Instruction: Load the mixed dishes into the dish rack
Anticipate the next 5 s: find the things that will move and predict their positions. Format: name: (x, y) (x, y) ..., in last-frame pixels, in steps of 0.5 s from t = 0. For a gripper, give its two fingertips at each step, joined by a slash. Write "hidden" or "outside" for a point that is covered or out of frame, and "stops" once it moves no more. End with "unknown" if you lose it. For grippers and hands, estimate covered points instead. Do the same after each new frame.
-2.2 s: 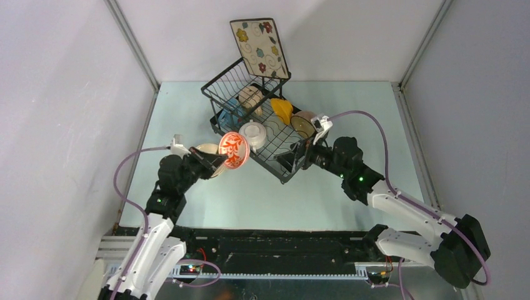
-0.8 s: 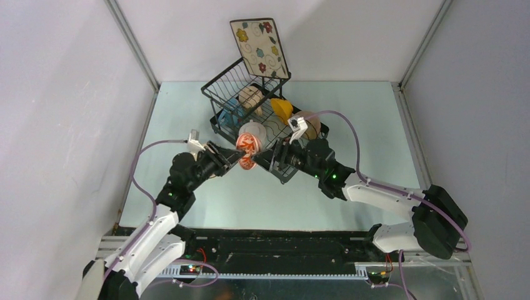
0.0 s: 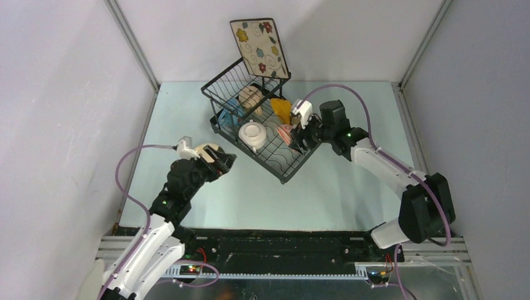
cream plate with dark patch: (208, 160) (208, 160) (208, 160) (208, 160) (208, 160) (208, 160) (208, 160) (211, 165) (212, 168) (214, 173) (208, 178)
robot's left gripper: (220, 163)/(234, 155) (211, 169)/(227, 159) (206, 169)/(222, 158) (206, 169)/(221, 158) (204, 169)/(219, 158) (195, 179)/(208, 162) (197, 186)/(205, 174) (198, 179)/(198, 179) (195, 176)/(195, 176) (199, 185)/(199, 185) (188, 189)/(188, 189)
robot's right gripper: (290, 145)/(299, 132) (297, 144)/(303, 130) (295, 147)/(301, 133) (295, 149)/(304, 129) (290, 142)/(300, 120) (284, 138)/(302, 120) (291, 145)/(309, 127) (288, 147)/(306, 129) (287, 151)/(305, 132) (288, 154)/(306, 136) (288, 155)/(305, 137)

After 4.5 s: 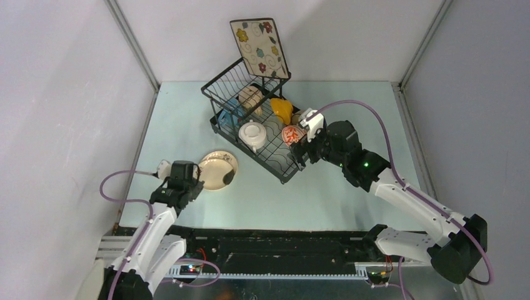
cream plate with dark patch: (214, 173) (208, 178) (199, 182) (196, 178) (202, 171) (198, 161) (197, 149) (214, 145) (229, 141) (238, 117) (248, 86)
robot's left gripper: (199, 186)/(199, 186) (188, 189)/(188, 189) (188, 204)/(197, 191) (195, 198)/(205, 184) (200, 192)/(204, 187) (192, 183)/(192, 183) (181, 166)/(181, 166) (197, 157)/(197, 157) (215, 154)/(215, 154) (218, 154)/(218, 154) (211, 154)/(224, 152)
robot's right gripper: (288, 154)/(306, 136) (288, 155)/(305, 137) (287, 155)/(305, 137) (279, 158)/(296, 145) (281, 158)/(298, 150) (281, 156)/(299, 148) (287, 152)/(306, 146) (297, 144)/(315, 139) (265, 150)/(279, 143) (253, 140)/(260, 137) (257, 127)/(257, 127)

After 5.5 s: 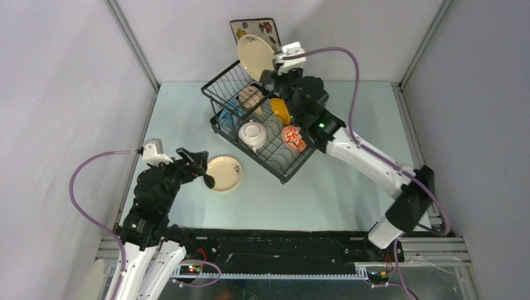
cream plate with dark patch: (223, 173) (223, 173) (223, 173) (223, 173) (223, 173) (223, 173) (224, 171) (214, 162) (220, 155) (229, 152) (237, 123)
robot's left gripper: (187, 158)/(206, 152) (193, 181)/(209, 169) (199, 189)/(213, 175) (199, 193)/(213, 178) (201, 194)/(212, 179) (208, 187)/(215, 177) (211, 180)/(211, 180) (197, 172)/(197, 172) (201, 163)/(201, 163) (210, 159)/(210, 159) (209, 159)/(215, 156)
robot's right gripper: (275, 60)/(275, 60) (260, 57)/(260, 57) (263, 61)/(263, 61) (256, 68)/(265, 60) (247, 70)/(263, 59) (263, 90)/(282, 80) (273, 128)/(289, 121) (266, 149)/(279, 144) (252, 151)/(263, 149) (245, 150)/(252, 149) (254, 136)/(254, 136)

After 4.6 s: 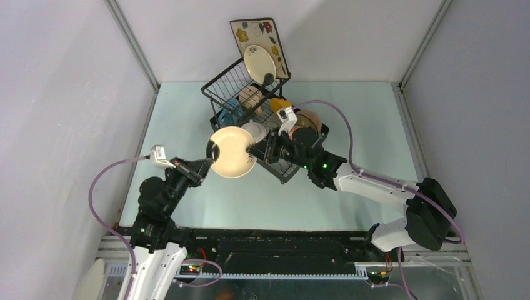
cream plate with dark patch: (232, 152) (239, 111) (246, 70) (244, 66) (244, 72) stops
robot's left gripper: (212, 158)/(212, 158) (209, 159)/(215, 156) (210, 161)/(216, 159) (198, 158)/(206, 156) (198, 159)/(206, 157) (198, 159)/(206, 158) (199, 160)/(207, 158) (198, 161)/(212, 159) (204, 165)/(223, 164) stops
robot's right gripper: (247, 149)/(248, 149) (264, 119)/(264, 119) (268, 64)/(268, 64) (252, 57)/(252, 57) (252, 68)/(252, 68) (247, 76)/(259, 67) (249, 72)/(272, 57) (290, 86)/(317, 75) (339, 134)/(364, 134) (355, 151)/(379, 153) (355, 146)/(378, 149)

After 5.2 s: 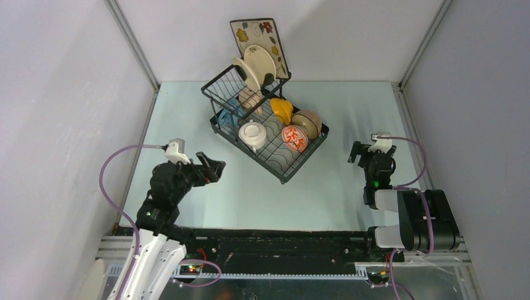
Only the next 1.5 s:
robot's left gripper: (205, 166)/(224, 162) (199, 152)/(219, 148) (173, 164)/(196, 159) (170, 155)/(193, 150)

